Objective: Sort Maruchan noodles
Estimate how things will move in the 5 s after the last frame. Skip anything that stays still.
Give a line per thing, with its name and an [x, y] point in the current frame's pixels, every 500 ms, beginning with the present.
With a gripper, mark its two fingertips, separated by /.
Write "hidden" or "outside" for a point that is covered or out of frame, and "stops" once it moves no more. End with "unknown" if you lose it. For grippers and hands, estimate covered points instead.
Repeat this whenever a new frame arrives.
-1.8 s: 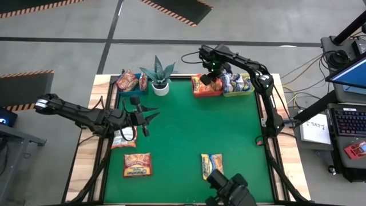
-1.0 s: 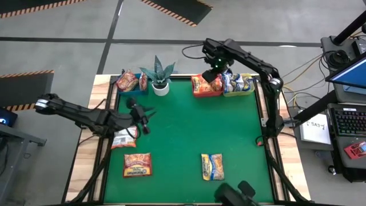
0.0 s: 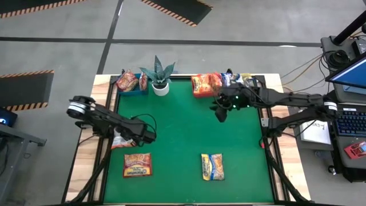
orange Maruchan noodle packet: [124, 137] [169, 125] [177, 124] [176, 124] [176, 124] [175, 123] [175, 123] [174, 123] [178, 117] [187, 99] [196, 82]
robot's left gripper: [120, 131]/[122, 133] [161, 122]/[162, 125] [170, 130]/[170, 133] [169, 132]/[169, 135] [172, 132]/[172, 135] [169, 132]/[170, 135] [169, 132]/[170, 135] [170, 133]/[171, 135] [167, 129]/[168, 132] [162, 113]/[163, 116] [155, 101]/[156, 104]
robot's right gripper: [210, 107]/[213, 103] [208, 109]/[210, 105] [201, 118]/[204, 114] [190, 122]/[197, 116] [183, 123]/[189, 117] [178, 122]/[184, 117] [173, 123]/[177, 118] [174, 121]/[176, 119] [174, 120]/[175, 119] [175, 117]/[175, 116] [196, 87]/[197, 86]

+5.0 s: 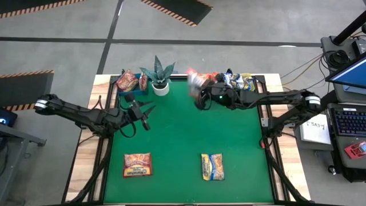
orange Maruchan noodle packet: [196, 82] [209, 69] [209, 72] [206, 72] [206, 75] [205, 80] stops
robot's left gripper: [155, 101]/[156, 104] [155, 101]/[156, 104] [155, 101]/[156, 104] [155, 101]/[156, 104] [155, 101]/[156, 104] [155, 101]/[156, 104] [155, 101]/[156, 104] [155, 101]/[156, 104] [155, 101]/[156, 104] [155, 101]/[156, 104] [163, 114]/[164, 116]
robot's right gripper: [196, 87]/[197, 86] [208, 73]/[209, 72] [208, 75]/[209, 74] [200, 79]/[203, 75] [194, 83]/[199, 78] [200, 63]/[202, 62] [196, 74]/[196, 73] [196, 73]/[196, 73] [197, 79]/[197, 79] [196, 79]/[197, 79] [198, 101]/[198, 101]

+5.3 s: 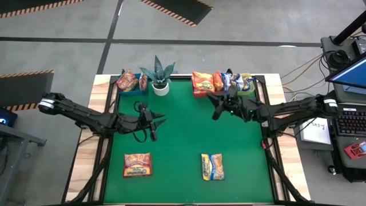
dark red Maruchan noodle packet: [137, 165] [137, 165] [137, 165] [137, 165] [137, 165] [137, 165] [137, 165] [137, 165] [138, 164] [143, 157] [145, 129]
robot's left gripper: [165, 115]/[166, 118] [166, 125]/[167, 127] [166, 125]/[167, 128] [166, 133]/[166, 136] [161, 152]/[160, 157] [158, 160]/[157, 166] [151, 156]/[150, 164] [145, 152]/[144, 162] [145, 154]/[145, 163] [149, 155]/[149, 156] [152, 129]/[152, 129]
robot's right gripper: [206, 94]/[206, 94] [211, 126]/[211, 126] [210, 129]/[210, 129] [210, 131]/[210, 131] [211, 133]/[211, 133] [210, 132]/[210, 132] stops

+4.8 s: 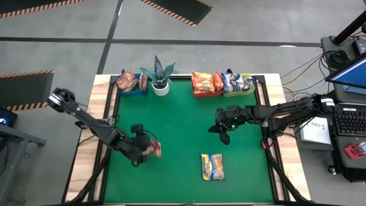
dark red Maruchan noodle packet: [150, 148] [137, 101] [130, 81] [133, 81] [135, 82] [135, 82] [133, 81] stops
robot's left gripper: [153, 145]/[153, 145] [136, 98]/[136, 98] [114, 74]/[114, 74] [126, 73]/[126, 73] [130, 76]/[131, 76] [129, 78]/[130, 78] [128, 78]/[133, 79] [143, 94]/[149, 98] [161, 123]/[163, 131] [163, 126]/[165, 134] [166, 127]/[167, 135]
robot's right gripper: [208, 131]/[208, 131] [207, 130]/[207, 130] [206, 127]/[206, 127] [207, 127]/[207, 127] [207, 127]/[207, 127] [207, 126]/[207, 126] [206, 126]/[206, 126] [209, 130]/[209, 130] [214, 154]/[214, 154] [216, 168]/[216, 168] [207, 164]/[207, 164]

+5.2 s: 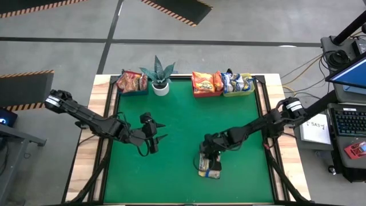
blue and yellow Maruchan noodle packet: [210, 165] [207, 161] [203, 157] [198, 150] [188, 138] stops
robot's left gripper: [165, 126]/[167, 134] [166, 126]/[168, 134] [165, 123]/[167, 131] [166, 123]/[168, 131] [171, 128]/[173, 136] [178, 134]/[179, 140] [178, 137]/[179, 139] [178, 140]/[179, 140] stops
robot's right gripper: [204, 160]/[204, 160] [195, 131]/[195, 131] [209, 165]/[209, 165] [197, 148]/[197, 148] [200, 145]/[200, 145] [207, 141]/[207, 141] [207, 133]/[207, 133] [207, 136]/[210, 133] stops

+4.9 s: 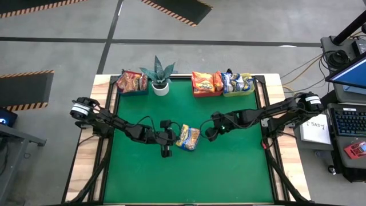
blue and yellow Maruchan noodle packet: [188, 138] [189, 138] [189, 138] [188, 138] [187, 138] [186, 138] [185, 138] [185, 138] [189, 128] [210, 101] [237, 69]
robot's left gripper: [180, 139]/[180, 139] [180, 143]/[180, 143] [181, 144]/[181, 144] [180, 143]/[180, 143] [181, 143]/[181, 143] [181, 143]/[181, 143] [181, 143]/[181, 143] [181, 142]/[181, 142] [178, 132]/[178, 132] [171, 123]/[171, 123] [172, 119]/[172, 119]
robot's right gripper: [206, 134]/[211, 130] [202, 132]/[208, 129] [197, 131]/[203, 128] [192, 135]/[196, 132] [189, 136]/[193, 133] [189, 136]/[192, 132] [187, 135]/[189, 132] [187, 133]/[187, 133] [188, 127]/[188, 127] [211, 100]/[211, 100] [237, 71]/[237, 71]

